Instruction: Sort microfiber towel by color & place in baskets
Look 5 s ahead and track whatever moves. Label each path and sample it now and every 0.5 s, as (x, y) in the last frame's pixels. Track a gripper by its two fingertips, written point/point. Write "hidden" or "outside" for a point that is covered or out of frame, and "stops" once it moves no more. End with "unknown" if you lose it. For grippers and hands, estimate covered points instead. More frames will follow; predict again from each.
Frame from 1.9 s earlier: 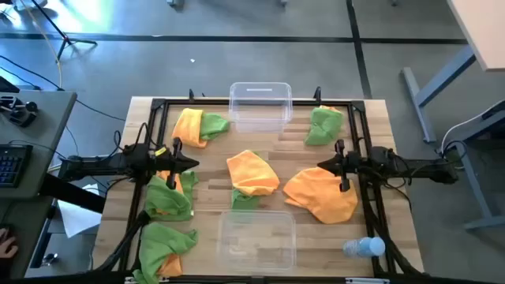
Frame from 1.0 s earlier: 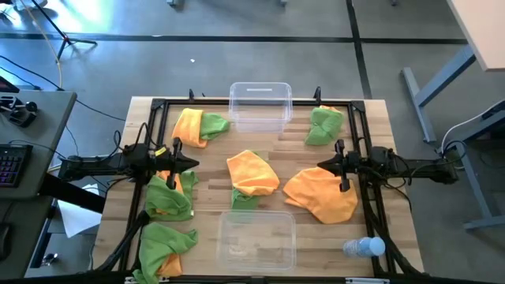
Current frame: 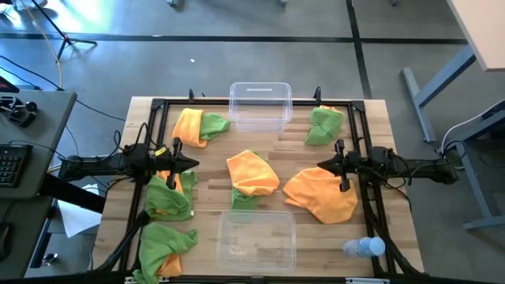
orange microfiber towel: (252, 174) (252, 174) (252, 174) (252, 174) (252, 174) (253, 174) (253, 174) (248, 172) (242, 168) (238, 167) (249, 185)
robot's left gripper: (199, 164)/(199, 164) (199, 163)/(199, 163) (196, 156)/(196, 156) (218, 147)/(218, 147) (252, 148)/(252, 148) (247, 157)/(247, 163) (243, 169)/(242, 175) (242, 170)/(242, 170) (238, 155)/(238, 155) (230, 151)/(230, 151) (239, 162)/(239, 162)

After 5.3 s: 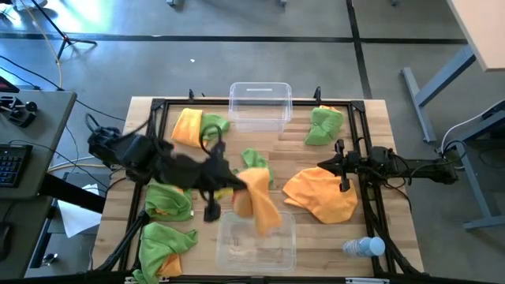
orange microfiber towel: (256, 200) (248, 262) (256, 260) (260, 254) (257, 246) (255, 242) stops
robot's left gripper: (249, 190)/(249, 190) (252, 246)/(252, 246) (255, 241)/(255, 241) (255, 240)/(254, 242) (250, 227)/(250, 236) (244, 230)/(242, 240) (257, 192)/(256, 198) (274, 151)/(274, 151) (282, 145)/(282, 145) (283, 159)/(283, 159) (246, 154)/(246, 154)
robot's right gripper: (318, 165)/(318, 165) (318, 165)/(318, 165) (318, 165)/(318, 165) (318, 165)/(318, 165) (318, 165)/(318, 165) (318, 165)/(318, 165) (318, 165)/(318, 165) (318, 165)/(318, 165) (318, 165)/(318, 165) (328, 143)/(328, 143) (317, 129)/(317, 129)

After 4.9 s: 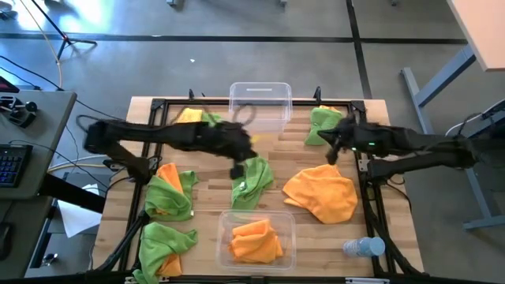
green microfiber towel: (324, 126) (324, 126) (324, 126) (324, 127) (325, 129) (323, 114) (324, 123) (325, 137) (324, 141) (319, 117) (305, 107)
orange microfiber towel: (326, 122) (326, 122) hidden hidden hidden (327, 114) (326, 125) hidden hidden (325, 139) (325, 138)
robot's left gripper: (256, 155)/(256, 155) (220, 147)/(220, 147) (213, 139)/(213, 139) stops
robot's right gripper: (317, 132)/(317, 132) (325, 133)/(326, 133) (328, 129)/(335, 129) (329, 133)/(332, 133) (332, 127)/(333, 127) (338, 102)/(338, 102) (335, 116)/(336, 116) (327, 137)/(329, 136) (326, 131)/(327, 131) (329, 86)/(329, 86) (321, 26)/(321, 26)

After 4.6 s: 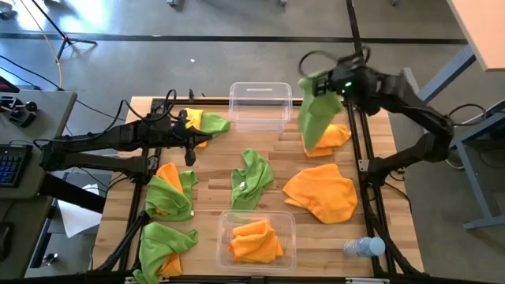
green microfiber towel: (317, 108) (300, 107) (283, 106) (266, 105) (265, 110) (264, 115) stops
robot's left gripper: (212, 136)/(212, 136) (212, 136)/(212, 136) (209, 137)/(209, 137) (204, 134)/(204, 134) (203, 137)/(203, 137) (203, 137)/(203, 137) (210, 136)/(210, 136) (211, 143)/(211, 143) (192, 179)/(192, 179) (185, 189)/(185, 191) (174, 192)/(173, 196)
robot's right gripper: (327, 71)/(327, 71) (309, 18)/(309, 18) (278, 45)/(278, 45) (267, 83)/(267, 83) (263, 101)/(268, 100) (296, 108)/(298, 108) (312, 137)/(312, 136) (316, 145)/(317, 145) stops

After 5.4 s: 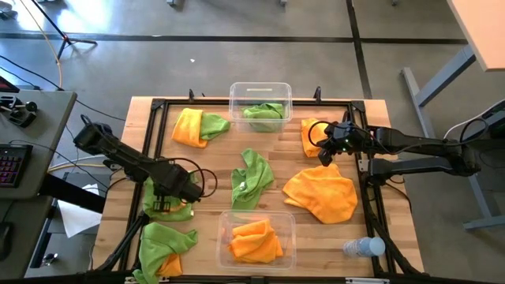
green microfiber towel: (168, 198) (183, 197) (184, 191) (176, 169) (166, 143) (166, 120) (203, 114) (241, 107) (259, 80) (264, 103) (262, 110)
orange microfiber towel: (169, 189) (183, 191) (189, 192) (197, 189) (207, 185) (215, 182) stops
robot's left gripper: (162, 187)/(162, 187) (174, 183)/(174, 183) (166, 174)/(166, 174) (157, 155)/(157, 155) (141, 134)/(141, 134) (149, 108)/(149, 108) (169, 96)/(169, 96) (231, 79)/(231, 79) (255, 44)/(255, 44) (259, 82)/(259, 82) (262, 99)/(262, 99)
robot's right gripper: (317, 144)/(317, 144) (317, 143)/(317, 143) (317, 143)/(317, 143) (317, 143)/(317, 143) (314, 138)/(314, 138) (314, 135)/(314, 135) (306, 137)/(306, 137) (303, 145)/(304, 145) (303, 146)/(304, 146) (305, 144)/(306, 144) (306, 143)/(306, 143)

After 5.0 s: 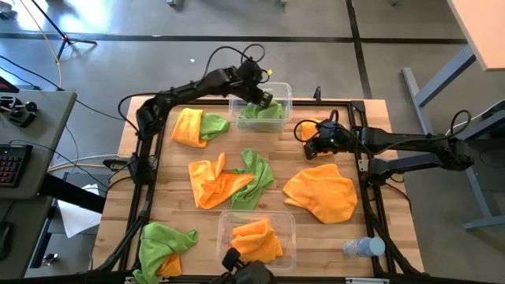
orange microfiber towel: (324, 136) (324, 136) (324, 136) (324, 136) (324, 136) (324, 136) (320, 139) (318, 144) (304, 123) (272, 126) (261, 196)
robot's left gripper: (262, 99)/(262, 99) (263, 102)/(266, 103) (257, 92)/(262, 96) (253, 129)/(253, 129) (230, 154)/(230, 154) (215, 151)/(215, 151) (202, 152)/(202, 152) (198, 149)/(198, 149) (197, 155)/(197, 155) stops
robot's right gripper: (306, 143)/(306, 143) (306, 143)/(306, 142) (307, 143)/(307, 143) (310, 140)/(310, 140) (316, 146)/(322, 144) (319, 141)/(325, 140) (320, 148)/(320, 148) (319, 136)/(319, 136) (308, 108)/(308, 108) (286, 121)/(286, 121) (274, 192)/(274, 192)

